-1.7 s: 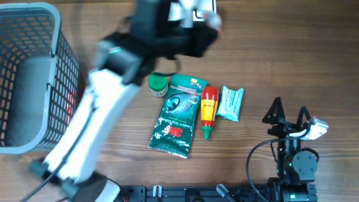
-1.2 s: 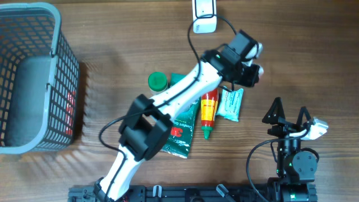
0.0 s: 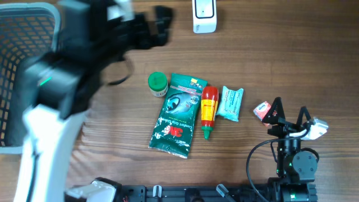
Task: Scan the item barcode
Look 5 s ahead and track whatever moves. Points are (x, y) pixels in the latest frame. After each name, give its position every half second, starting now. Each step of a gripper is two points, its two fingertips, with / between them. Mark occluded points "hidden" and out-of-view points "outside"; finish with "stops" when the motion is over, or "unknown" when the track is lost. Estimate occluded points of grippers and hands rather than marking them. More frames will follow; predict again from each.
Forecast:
red coffee stick sachet: hidden (70, 112) (70, 112) (70, 112) (70, 112) (67, 109) (61, 116) (60, 117) (58, 114) stops
robot's left gripper: (138, 16)/(173, 15) outside/(5, 50) (28, 120)/(14, 93) (58, 115)/(49, 90) (72, 120)/(69, 95) (64, 112)/(64, 112) (34, 117)/(32, 91) (56, 124)/(50, 99) (60, 128)/(51, 104) (38, 122)/(29, 96) (60, 124)/(50, 101)

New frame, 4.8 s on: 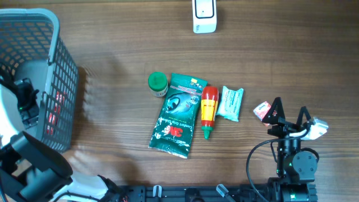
red coffee stick sachet: (56, 113) (61, 109) (40, 88) (52, 66) (153, 83) (181, 106) stops
robot's left gripper: (42, 120)/(32, 94) (66, 127)/(55, 105) (53, 122)/(52, 121) (13, 65)/(12, 64) (137, 83)/(137, 83) (175, 102)/(176, 102) (171, 97)/(186, 96) outside outside (22, 61)/(73, 61) outside
robot's right gripper: (278, 98)/(302, 107) (278, 98)/(302, 107) (278, 98)/(302, 107) (278, 98)/(302, 107) (278, 98)/(302, 107) (278, 98)/(302, 107) (278, 98)/(302, 107) (278, 98)/(302, 107) (275, 98)/(295, 106) (247, 109)/(253, 110) (234, 122)/(235, 121)

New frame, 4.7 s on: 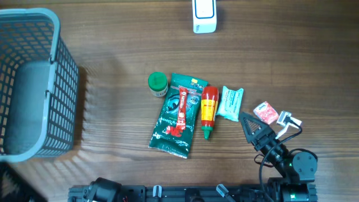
red sauce bottle with green cap: (209, 112) (209, 112) (209, 112) (209, 112) (209, 112) (209, 112) (209, 112) (206, 112) (204, 111) stops
light teal wipes packet: (230, 103) (230, 103) (230, 103) (230, 103) (230, 103) (230, 104) (231, 105) (233, 106) (235, 107) stops
robot's left gripper: outside/(8, 148) outside outside outside outside outside outside outside outside outside outside
robot's right gripper: (241, 114)/(243, 115) (229, 126)/(231, 125) (245, 106)/(265, 118) (247, 99)/(269, 113) (206, 97)/(234, 100) (205, 105)/(226, 103) (208, 106)/(223, 109) (199, 96)/(211, 106) (206, 105)/(212, 119) (204, 97)/(214, 114) (205, 107)/(211, 119)

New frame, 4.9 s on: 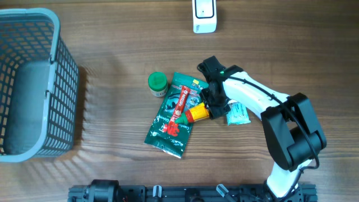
red sauce bottle with green cap: (201, 112) (209, 114) (212, 121) (214, 123) (214, 115) (228, 83) (223, 33) (209, 5) (257, 8) (317, 29) (353, 87)
robot's left gripper: outside outside (41, 129)/(71, 124) (74, 108)/(105, 103) (90, 113)/(118, 108) (99, 138)/(125, 132) stops
robot's right gripper: (206, 105)/(212, 117) (211, 111)/(216, 125) (203, 120)/(214, 135) (203, 121)/(214, 135) (201, 106)/(211, 118) (234, 67)/(242, 81) (234, 16)/(238, 30) outside/(219, 2) outside (345, 23)/(351, 38) outside

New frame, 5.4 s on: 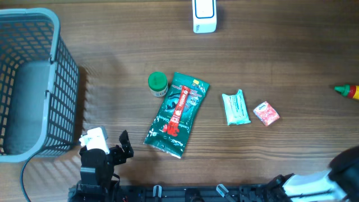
small pink packet: (266, 113) (266, 113) (266, 113) (266, 113) (262, 114) (244, 117) (226, 120) (206, 121) (208, 62) (205, 16) (214, 7)
robot's right gripper: outside (324, 55)/(327, 91) (270, 112)/(284, 133) (269, 113)/(276, 126) (272, 114)/(274, 118) (251, 118)/(251, 119) (241, 123)/(241, 124) (212, 124)/(212, 125) (230, 58)/(231, 59) (207, 10)/(208, 10) outside

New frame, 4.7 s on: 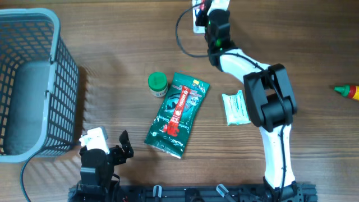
small pink packet: (203, 4) (221, 8) (345, 62) (348, 68) (350, 72) stops
light teal wipes packet: (236, 108) (236, 108) (236, 108) (236, 108) (236, 108) (236, 108) (224, 104) (204, 98) (198, 104) (197, 97) (226, 85)
robot's right gripper: outside outside outside (348, 6)/outside (219, 81)/(249, 85) (223, 106)/(242, 105) (234, 108)/(237, 108) (203, 101)/(204, 101) (198, 105)/(198, 106) (197, 97)/(197, 99) (228, 86)/(230, 87)

